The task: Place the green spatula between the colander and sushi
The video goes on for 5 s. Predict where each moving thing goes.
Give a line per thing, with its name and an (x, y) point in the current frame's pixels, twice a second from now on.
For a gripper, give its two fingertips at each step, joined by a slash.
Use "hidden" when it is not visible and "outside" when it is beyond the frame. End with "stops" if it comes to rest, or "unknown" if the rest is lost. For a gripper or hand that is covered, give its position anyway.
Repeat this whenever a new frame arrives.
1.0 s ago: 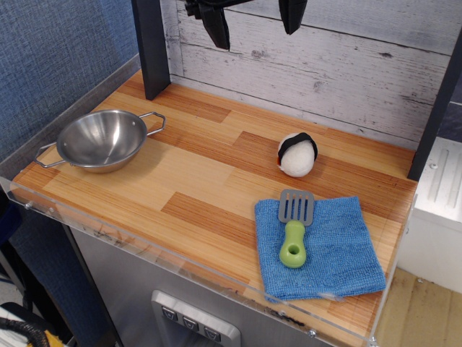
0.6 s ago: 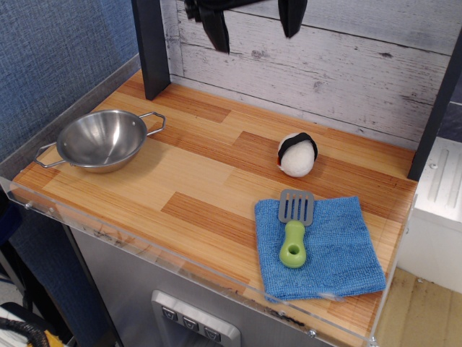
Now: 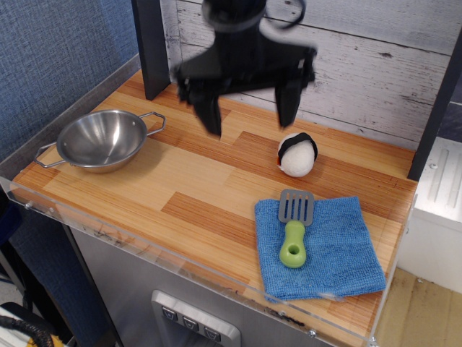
green-handled gray spatula: (295, 227) (295, 227) (295, 227) (295, 227) (292, 227) (304, 189) (303, 123) (265, 71) (217, 89) (197, 107) (202, 126)
black robot gripper: (217, 136)/(285, 127) (223, 202)/(289, 200) (248, 238)/(313, 243) (264, 249)/(321, 254) (276, 248)/(305, 251) (287, 210)/(318, 213) (287, 143)/(318, 144) (253, 91)/(281, 87) (208, 107)/(234, 103) (187, 125)/(212, 121) (193, 141)/(217, 138)

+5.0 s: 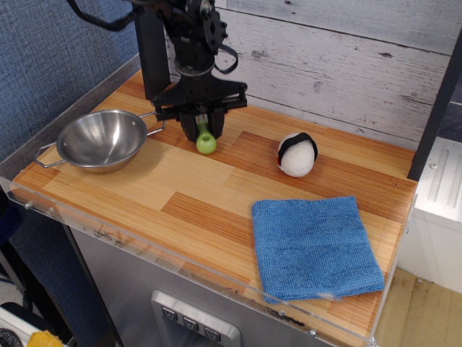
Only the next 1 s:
black robot gripper: (193, 141)/(217, 138) (183, 145)/(219, 139) (180, 149)/(227, 141)

